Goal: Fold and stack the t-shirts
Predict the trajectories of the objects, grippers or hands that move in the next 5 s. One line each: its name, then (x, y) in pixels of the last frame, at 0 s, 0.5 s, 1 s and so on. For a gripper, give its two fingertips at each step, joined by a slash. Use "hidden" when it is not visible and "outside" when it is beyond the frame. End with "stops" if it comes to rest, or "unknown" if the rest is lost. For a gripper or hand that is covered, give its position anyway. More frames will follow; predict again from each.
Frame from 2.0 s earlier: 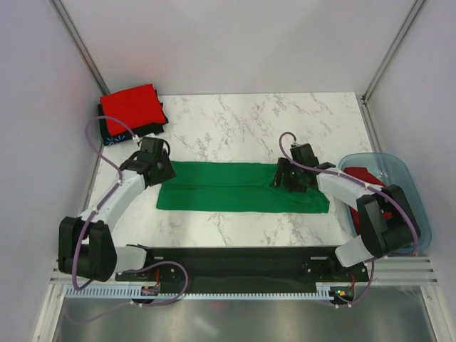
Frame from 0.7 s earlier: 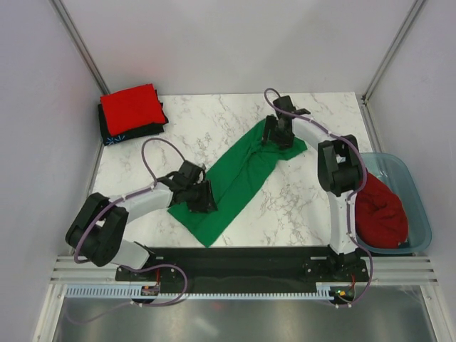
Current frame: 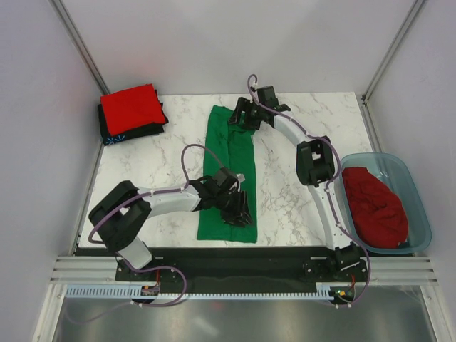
green t-shirt: (229, 175) (230, 175) (231, 175) (231, 175) (231, 175) (233, 176) (234, 177) (237, 177) (236, 162) (236, 157) (237, 157)
robot's left gripper: (245, 226)/(253, 224) (242, 219)/(253, 218) (200, 201)/(214, 198) (187, 230)/(198, 226) (191, 236)/(200, 232) (196, 236)/(202, 233) (203, 236)/(203, 236) (208, 229)/(208, 229) (210, 188)/(210, 188) (210, 163)/(210, 163) (214, 158)/(214, 158)
robot's right gripper: (229, 124)/(242, 128) (243, 119)/(260, 120) (249, 161)/(269, 163) (248, 231)/(261, 233) (248, 238)/(253, 238) (248, 241)/(253, 242) (258, 244)/(258, 244) (269, 240)/(269, 240) (262, 189)/(262, 189) (262, 164)/(262, 164) (263, 161)/(263, 161)

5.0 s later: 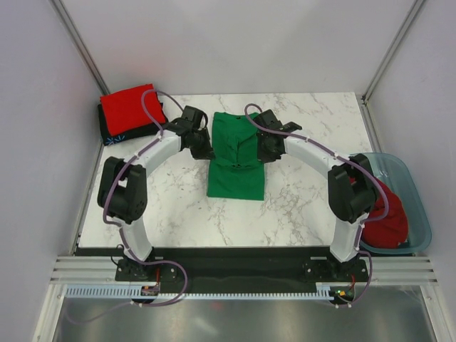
green t-shirt: (237, 157) (237, 156) (237, 156) (237, 156) (237, 156) (237, 156) (237, 162) (236, 180) (235, 184) (235, 179) (235, 172)
robot's left gripper: (214, 158)/(214, 158) (204, 146)/(213, 142) (193, 169)/(204, 165) (198, 198)/(208, 194) (205, 199)/(213, 195) (209, 195)/(213, 193) (212, 197)/(212, 197) (211, 213)/(211, 213) (206, 199)/(206, 199) (205, 174)/(205, 174) (206, 155)/(206, 155)
robot's right gripper: (263, 161)/(263, 161) (254, 144)/(270, 145) (257, 177)/(273, 178) (257, 196)/(270, 199) (256, 195)/(262, 197) (257, 195)/(262, 197) (260, 199)/(260, 199) (270, 214)/(270, 214) (271, 195)/(271, 195) (269, 168)/(269, 168) (264, 151)/(264, 151)

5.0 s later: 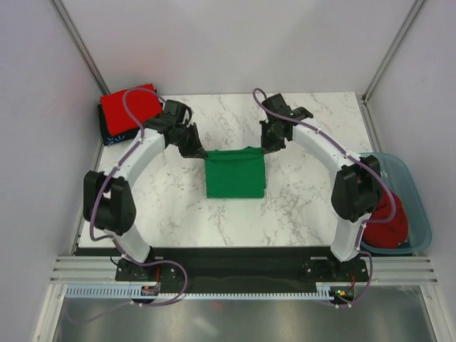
green t-shirt: (235, 173) (234, 159) (234, 159) (234, 159) (234, 160) (234, 164) (233, 178) (229, 185) stops
robot's left gripper: (206, 156)/(206, 156) (198, 143)/(206, 138) (212, 147)/(217, 145) (221, 191)/(223, 190) (211, 186)/(214, 186) (231, 178)/(233, 178) (224, 192)/(226, 191) (206, 195)/(221, 193) (185, 177)/(203, 170) (200, 165)/(207, 161) (207, 165)/(207, 165)
robot's right gripper: (265, 152)/(265, 152) (246, 127)/(263, 129) (248, 152)/(257, 153) (252, 183)/(252, 183) (263, 189)/(268, 190) (247, 174)/(249, 175) (261, 190)/(263, 191) (278, 198)/(284, 199) (279, 203)/(286, 204) (279, 207)/(287, 208) (280, 207)/(287, 208)

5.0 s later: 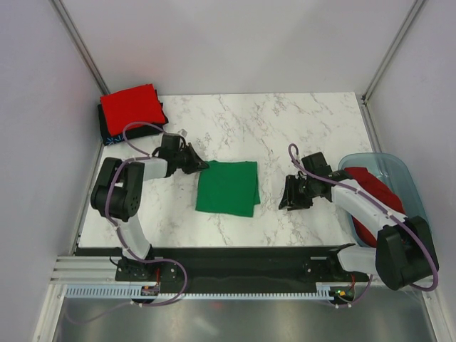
green t-shirt: (228, 188) (199, 153) (169, 118) (164, 99) (149, 94) (148, 99) (142, 101) (137, 100) (135, 103) (135, 107) (136, 108)
robot's left gripper: (208, 166)/(208, 166) (190, 129)/(190, 129) (162, 95)/(162, 95) (150, 70)/(150, 70) (141, 65)/(141, 65) (137, 71)/(137, 71) (125, 73)/(125, 73) (113, 73)/(113, 73) (105, 79)/(105, 79) (101, 93)/(113, 80) (114, 131)/(117, 114)

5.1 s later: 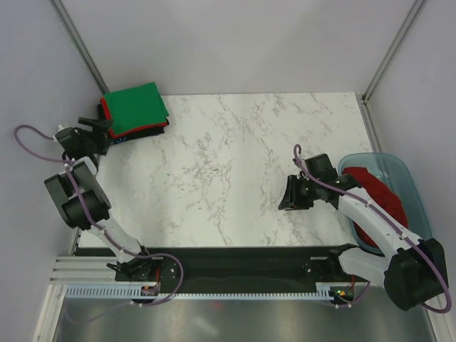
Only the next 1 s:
robot's left gripper: (110, 138)/(111, 120) (107, 154)/(108, 136) (198, 175)/(213, 173)
robot's right gripper: (279, 207)/(284, 208) (271, 208)/(283, 209) (251, 210)/(267, 211)

